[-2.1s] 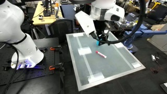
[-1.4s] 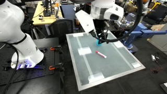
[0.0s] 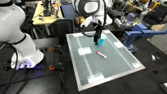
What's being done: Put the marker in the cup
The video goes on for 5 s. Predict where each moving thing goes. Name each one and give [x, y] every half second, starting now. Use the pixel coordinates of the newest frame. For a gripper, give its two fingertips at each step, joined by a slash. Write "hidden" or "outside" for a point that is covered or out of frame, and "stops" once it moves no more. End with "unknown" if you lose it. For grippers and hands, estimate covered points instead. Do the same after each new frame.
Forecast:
red and white marker: [101, 55] [101, 55] [101, 55] [101, 55] [101, 55] [101, 55] [101, 55] [102, 54] [104, 51] [106, 46] [105, 38]
gripper: [97, 44]/[99, 38] [98, 48]/[101, 42] [99, 51]/[103, 45] [101, 55]/[105, 49] [102, 57]/[105, 51] [102, 58]/[106, 53] [102, 58]/[105, 53] [103, 56]/[104, 55] [105, 54]/[105, 53] [110, 47]/[111, 46] [111, 39]/[111, 37]

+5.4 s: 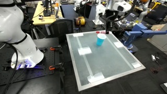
red and white marker: [104, 32] [107, 33] [110, 33] [112, 30] [110, 28] [109, 27] [107, 30] [106, 31] [106, 32] [105, 34] [104, 34]
gripper: [107, 34]/[107, 32] [108, 34]/[108, 32] [114, 33]/[114, 32] [115, 30]/[115, 29] [112, 27]/[113, 26] [110, 26]/[111, 25] [108, 29]/[109, 28] [107, 30]/[108, 30] [107, 32]/[108, 31] [106, 33]/[107, 33] [105, 35]/[105, 34]

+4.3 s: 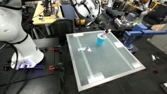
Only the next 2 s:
red and white marker: [106, 33] [104, 34] [103, 35] [102, 37] [100, 39]
gripper: [107, 32]/[108, 32] [106, 34]/[106, 34] [104, 35]/[105, 35] [104, 35]/[105, 32] [105, 32]/[107, 29]

